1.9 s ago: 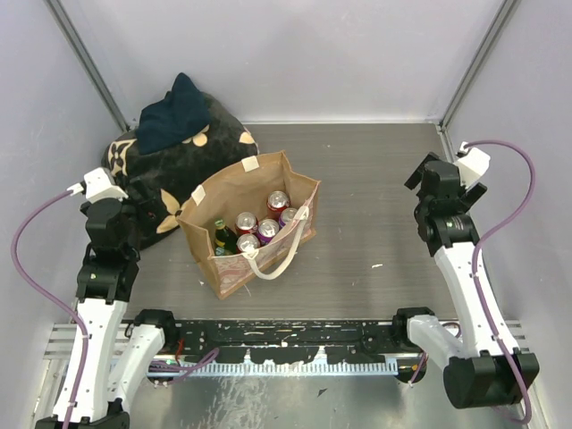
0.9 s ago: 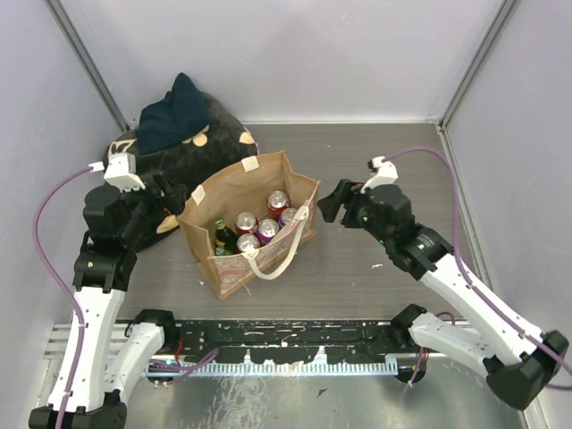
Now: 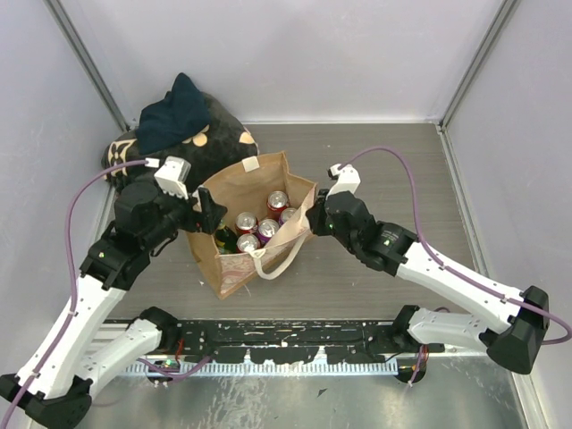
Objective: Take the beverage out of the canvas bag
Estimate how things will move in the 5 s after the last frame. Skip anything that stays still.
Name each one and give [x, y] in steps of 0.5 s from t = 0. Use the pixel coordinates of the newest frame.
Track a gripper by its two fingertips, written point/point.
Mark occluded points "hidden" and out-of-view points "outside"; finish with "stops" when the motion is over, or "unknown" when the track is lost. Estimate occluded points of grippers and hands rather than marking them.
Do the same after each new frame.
tan canvas bag: [250, 223] [253, 231] [253, 234] [252, 231] [254, 231] [259, 230] [261, 230] [261, 231] stops
robot's left gripper: [198, 199]/[225, 207] [192, 224]/[214, 227] [208, 219]/[227, 223] [268, 204]/[278, 213] [287, 251]/[288, 252] [281, 262]/[281, 262] [284, 267]/[284, 267] [280, 266]/[280, 266] stops
robot's right gripper: [307, 214]/[309, 214] [312, 234]/[314, 234] [311, 240]/[313, 240] [314, 236]/[318, 235] [316, 233]/[320, 233] [312, 214]/[318, 212] [279, 205]/[288, 201] [272, 213]/[283, 208] [272, 219]/[300, 210] [281, 212]/[307, 209] [283, 213]/[308, 210]

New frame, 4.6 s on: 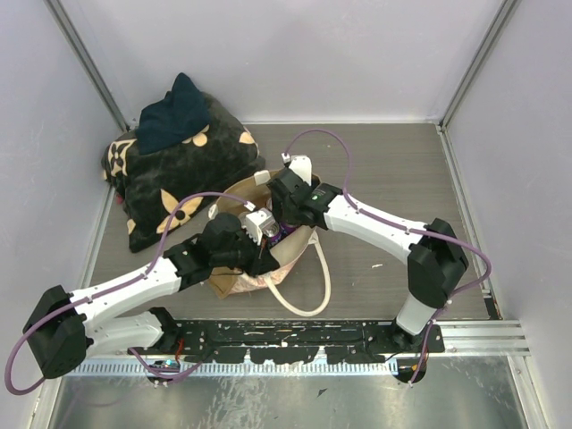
purple soda can: [287, 224] [287, 224] [287, 224] [287, 224] [287, 223] [296, 214] [294, 200] [295, 195] [298, 178] [317, 154] hidden
robot's right gripper: [283, 211]/[308, 209] [282, 214]/[307, 211] [280, 219]/[305, 213] [279, 221]/[297, 215] [280, 219]/[299, 212] [284, 202]/[306, 194] [283, 184]/[306, 176] [283, 183]/[306, 175] [282, 163]/[307, 155] [318, 132]/[347, 128] [377, 154]/[404, 155]

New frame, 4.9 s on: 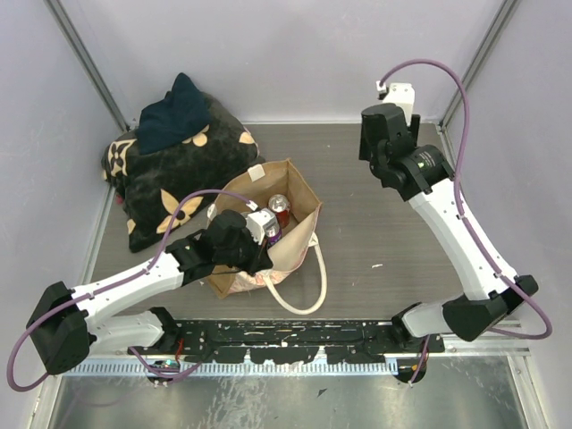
purple soda can: hidden [386, 190] [370, 196] [371, 197] [371, 197] hidden [371, 197] stops
robot's right gripper: [372, 144]/[399, 145] [380, 174]/[402, 178] [365, 181]/[386, 185] [362, 182]/[388, 187] [349, 160]/[381, 164] [288, 152]/[302, 150] [265, 186]/[273, 183] [264, 208]/[291, 200] [268, 205]/[296, 199] [265, 206]/[292, 201] [264, 202]/[290, 197]

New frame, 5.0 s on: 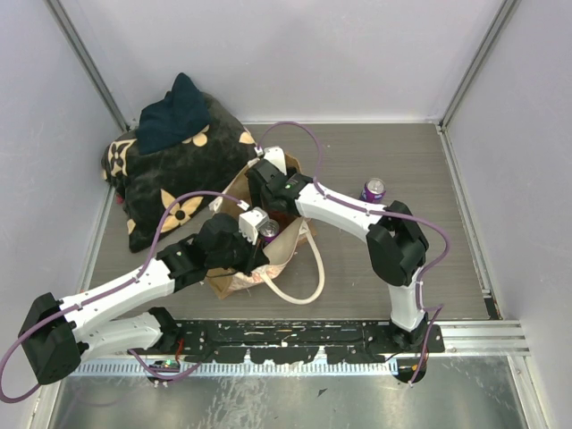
red cola can: [279, 211] hidden hidden hidden hidden [296, 156] hidden [349, 174] [344, 184] [338, 195] [339, 196]
robot's right gripper: [264, 202]/[290, 197] [267, 204]/[291, 200] [270, 207]/[291, 203] [272, 205]/[294, 200] [271, 176]/[295, 168] [290, 133]/[320, 127] [352, 111]/[383, 112] [339, 162]/[364, 160] [328, 187]/[350, 185] stops

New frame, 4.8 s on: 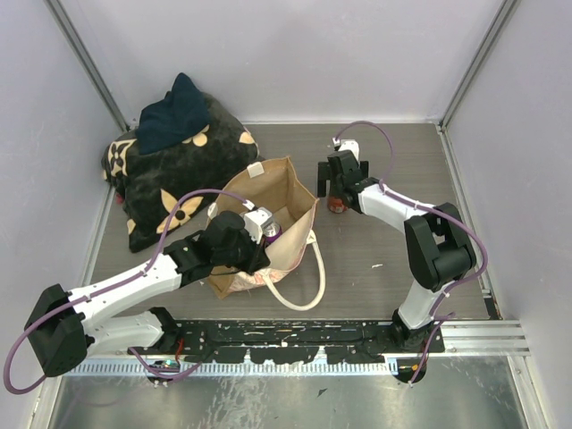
robot's left gripper: [269, 261]/[269, 261] [268, 260]/[268, 260] [255, 256]/[255, 256] [251, 253]/[251, 253] [259, 270]/[259, 270] [264, 276]/[264, 276] stops
robot's right gripper: [325, 188]/[354, 187] [323, 161]/[354, 162] [276, 143]/[297, 137] [268, 202]/[287, 194] [266, 227]/[292, 212] [262, 235]/[287, 220] [261, 241]/[286, 224] [261, 239]/[279, 227] [264, 234]/[283, 221] [271, 176]/[298, 165] [369, 147]/[401, 149]

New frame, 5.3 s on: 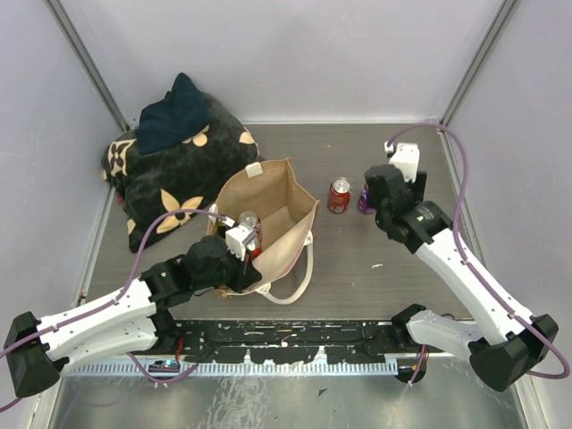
robot's left gripper: [261, 275]/[261, 275] [261, 275]/[261, 275] [261, 275]/[261, 275] [261, 275]/[261, 275] [257, 273]/[257, 273] [248, 270]/[248, 270] stops
robot's right gripper: [382, 193]/[410, 196] [370, 221]/[395, 226] [366, 224]/[389, 230] [362, 217]/[392, 226] [316, 163]/[351, 165] [259, 201]/[289, 190] [243, 224]/[271, 210] [236, 226]/[263, 212] [234, 226]/[260, 213] stops

